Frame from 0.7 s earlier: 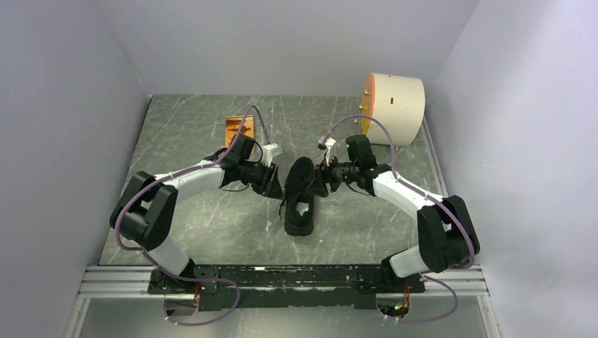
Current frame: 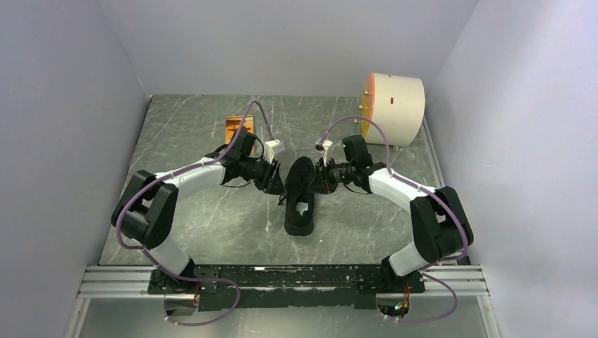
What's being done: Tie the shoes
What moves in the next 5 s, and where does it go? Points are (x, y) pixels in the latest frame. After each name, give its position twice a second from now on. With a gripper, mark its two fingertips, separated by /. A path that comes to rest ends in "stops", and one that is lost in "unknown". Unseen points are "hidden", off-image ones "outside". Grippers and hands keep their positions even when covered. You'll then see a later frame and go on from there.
robot's left gripper: (283, 190)/(286, 193) (289, 180)/(293, 184) (292, 187)/(295, 189) (295, 191)/(297, 193) (295, 193)/(295, 193) (290, 189)/(293, 191) (288, 181)/(292, 183) (293, 185)/(296, 187) (296, 189)/(299, 192) (293, 181)/(296, 183) (295, 186)/(298, 188)

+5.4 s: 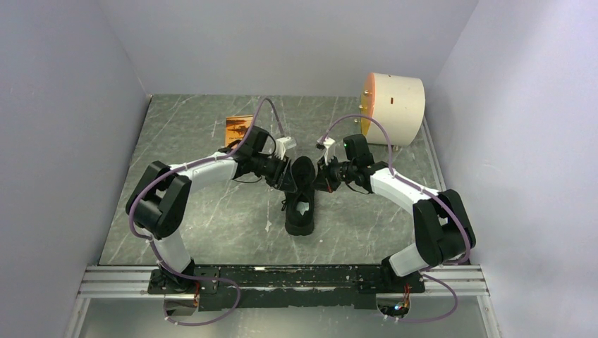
robot's left gripper: (295, 190)/(298, 192) (295, 192)/(295, 192) (293, 193)/(293, 193) (294, 193)/(294, 193) (294, 192)/(294, 192) (294, 192)/(294, 192) (292, 198)/(292, 198) (290, 200)/(290, 200) (289, 202)/(289, 202) (272, 195)/(282, 200) (234, 139)/(260, 145)
robot's right gripper: (311, 186)/(311, 186) (315, 183)/(315, 183) (311, 190)/(315, 186) (319, 184)/(327, 172) (317, 193)/(322, 181) (316, 184)/(316, 184) (322, 182)/(322, 182) (329, 185)/(329, 184) (331, 187)/(331, 187) (323, 192)/(334, 181) (338, 153)/(365, 143)

